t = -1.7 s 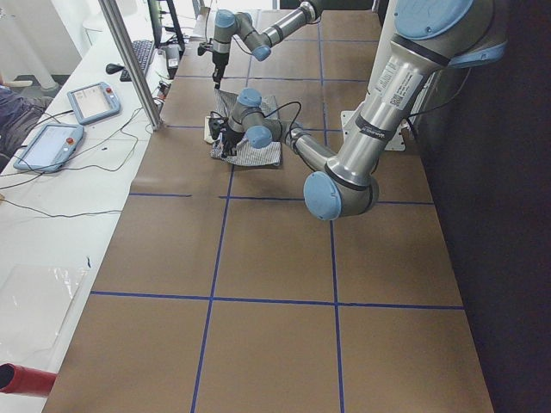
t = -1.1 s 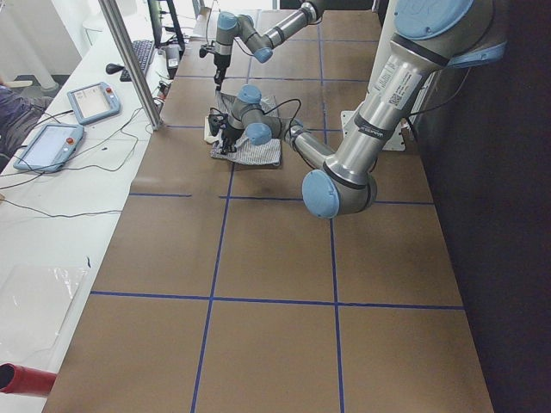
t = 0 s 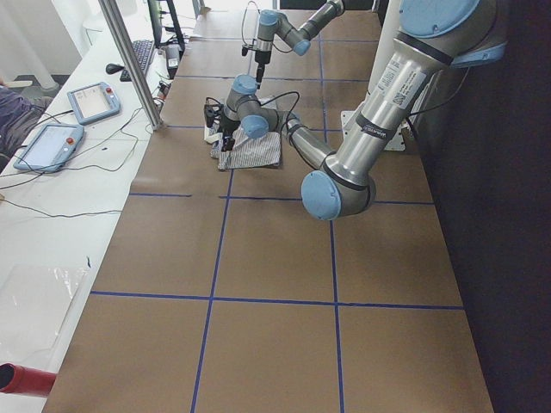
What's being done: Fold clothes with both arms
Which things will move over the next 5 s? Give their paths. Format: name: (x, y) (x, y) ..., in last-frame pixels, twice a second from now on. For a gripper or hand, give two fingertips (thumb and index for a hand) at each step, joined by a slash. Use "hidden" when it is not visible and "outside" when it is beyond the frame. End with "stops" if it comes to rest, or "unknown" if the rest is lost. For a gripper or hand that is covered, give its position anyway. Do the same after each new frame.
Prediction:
striped polo shirt: (246, 132) (246, 132) (246, 132) (251, 129) (271, 118) (290, 108) (308, 104) (316, 104) (314, 105) (311, 105) (308, 105)
reacher stick with green handle: hidden (12, 31) (7, 25) (2, 19) hidden hidden hidden hidden hidden hidden hidden
robot's left gripper: (224, 151)/(221, 133) (225, 147)/(222, 129) (225, 147)/(222, 129) (225, 147)/(222, 129) (225, 145)/(222, 127) (228, 143)/(224, 125) (229, 142)/(226, 123) (240, 137)/(237, 119) (292, 135)/(285, 119) (312, 138)/(303, 124) (311, 141)/(303, 128)
robot's right gripper: (260, 90)/(262, 84) (272, 101)/(273, 93) (272, 102)/(272, 99) (273, 100)/(273, 100) (295, 88)/(295, 88) (331, 80)/(331, 80) (354, 81)/(354, 80) (351, 84)/(349, 80) (318, 77)/(318, 73) (302, 73)/(304, 71) (302, 73)/(303, 71)

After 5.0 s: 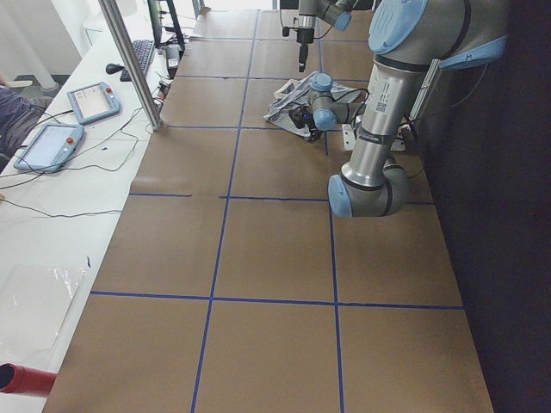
striped polo shirt: (308, 105) (308, 105) (308, 105) (303, 108) (292, 114) (282, 120) (270, 126) (258, 131) (251, 133) stops
reacher stick with green handle: hidden hidden hidden hidden hidden hidden (3, 43) (8, 45) (12, 49) (17, 52) (21, 53)
human hand on the left: outside outside outside outside outside outside (17, 116)/(23, 120) (24, 123)/(29, 126) (29, 126)/(33, 128) stops
robot's left gripper: (311, 141)/(303, 128) (310, 140)/(303, 130) (306, 137)/(304, 133) (297, 132)/(296, 131) (271, 137)/(270, 137) (241, 139)/(241, 139) (210, 138)/(210, 138) (196, 140)/(196, 137) (190, 145)/(191, 129) (211, 140)/(212, 123) (237, 129)/(239, 111)
robot's right gripper: (302, 73)/(303, 71) (301, 74)/(303, 71) (301, 73)/(303, 71) (301, 73)/(302, 71) (300, 73)/(302, 70) (298, 72)/(300, 70) (296, 73)/(298, 70) (294, 76)/(296, 73) (291, 80)/(292, 75) (284, 92)/(285, 83) (286, 112)/(285, 100)

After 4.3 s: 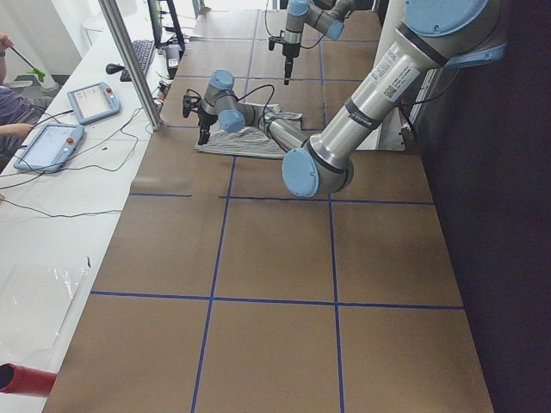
reacher stick with green handle: (15, 52) (19, 52) (23, 53) (23, 54) (21, 56) (21, 57) (20, 59) (19, 61) stops
human hand on the right: (9, 45)/(13, 44) (6, 43)/(10, 42) (3, 42)/(7, 40) (2, 41)/(5, 39) stops
robot's left gripper: (201, 144)/(201, 127) (230, 131)/(232, 113) (241, 130)/(243, 112) stops
robot's right gripper: (287, 86)/(287, 78) (285, 105)/(285, 94) (286, 120)/(285, 107) (290, 122)/(288, 108) (291, 122)/(289, 107) (292, 120)/(290, 105) (293, 117)/(291, 101) (292, 113)/(289, 98) (289, 102)/(287, 86) (286, 98)/(283, 83) (274, 113)/(270, 98)

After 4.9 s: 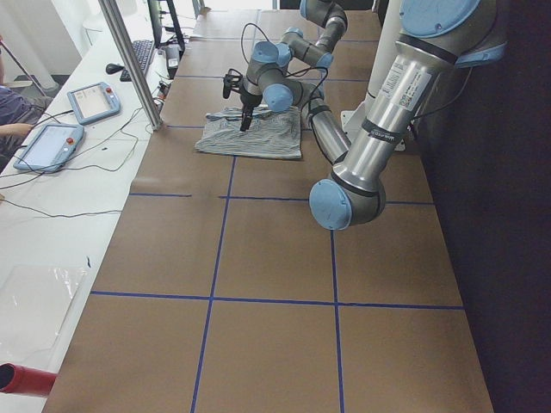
reacher stick with green handle: (17, 63) (20, 64) (23, 65) (23, 65) (23, 64) (24, 57) (30, 58) (36, 57) (43, 57) (47, 58) (51, 60)
human hand on the right: (0, 43)/(2, 41) outside outside outside (1, 40)/(4, 39) (9, 34)/(14, 35) (16, 33)/(20, 35) (24, 37)/(29, 39) (34, 43)/(38, 44) (41, 47)/(45, 49) (46, 51)/(50, 53)
robot's right gripper: (277, 110)/(273, 95) (269, 117)/(265, 102) (267, 117)/(263, 102) (265, 114)/(262, 100) (259, 101)/(255, 86) (249, 93)/(246, 78) (235, 105)/(232, 90) (235, 113)/(231, 99) (239, 117)/(235, 103) (237, 113)/(233, 98) (232, 92)/(228, 77)

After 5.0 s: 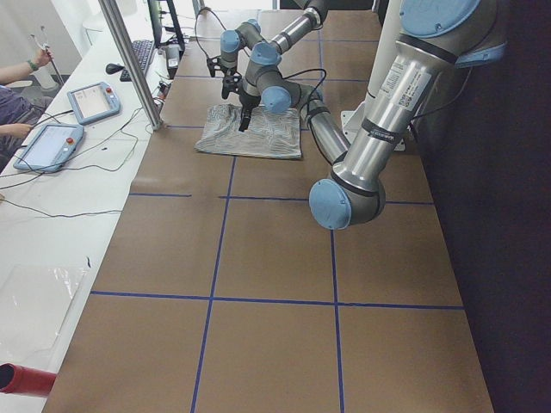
reacher stick with green handle: (51, 60) (48, 62) (45, 65) (42, 67) (40, 67) (39, 67) stops
human hand on the right: (47, 52)/(50, 53) (42, 53)/(46, 55) (38, 54)/(42, 56) (35, 52)/(39, 53) (33, 52)/(37, 52) (32, 51)/(37, 52) stops
robot's left gripper: (241, 131)/(244, 113) (243, 130)/(245, 112) (255, 137)/(252, 119) (289, 147)/(279, 131) (299, 159)/(288, 146) (299, 161)/(290, 148) (300, 160)/(291, 149) stops
robot's right gripper: (232, 92)/(227, 77) (227, 90)/(223, 76) (243, 88)/(241, 77) (264, 88)/(264, 79) (268, 90)/(269, 81) stops

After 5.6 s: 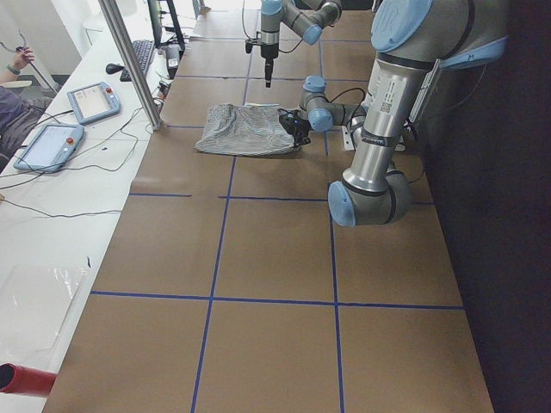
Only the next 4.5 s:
reacher stick with green handle: (35, 68) (35, 68) (35, 68) (36, 66) (38, 63) (39, 59) (34, 54) (26, 55) (19, 62) (11, 69)
human hand on the left: outside outside outside outside outside (12, 90)/(15, 99) (19, 95)/(24, 103) (24, 101)/(29, 108) (25, 108)/(30, 114) (26, 115)/(32, 120)
human hand on the right: (28, 52)/(32, 53) (28, 52)/(32, 53) (28, 52)/(32, 53) (28, 48)/(33, 50) (29, 44)/(34, 45) (30, 39)/(35, 40) outside outside outside (1, 46)/(4, 49)
robot's right gripper: (269, 88)/(270, 79) (275, 91)/(280, 83) (285, 101)/(295, 94) (286, 110)/(297, 102) (280, 110)/(290, 101) (276, 119)/(289, 113) (279, 121)/(292, 114) stops

